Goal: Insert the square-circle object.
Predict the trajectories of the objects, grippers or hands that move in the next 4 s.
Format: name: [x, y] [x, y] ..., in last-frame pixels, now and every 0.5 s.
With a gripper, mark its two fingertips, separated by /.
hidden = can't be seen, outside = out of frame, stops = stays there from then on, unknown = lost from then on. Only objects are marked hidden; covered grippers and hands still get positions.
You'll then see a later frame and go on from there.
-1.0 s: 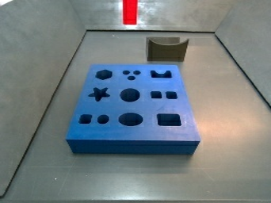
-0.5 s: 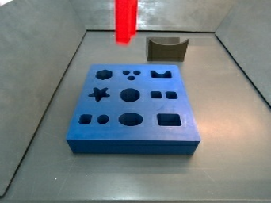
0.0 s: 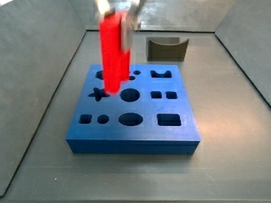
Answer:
red square-circle peg: [115, 52] [112, 73] [107, 85] [99, 89] [92, 93] [87, 96] [89, 100] [94, 108] [95, 114]
robot gripper: [126, 50]/[110, 43] [121, 74]/[109, 66] [112, 86]/[104, 78] [101, 91]/[98, 82] [90, 96]/[91, 86] [82, 99]/[86, 89] [85, 104]/[88, 93] [91, 112]/[94, 102] [92, 118]/[95, 108]

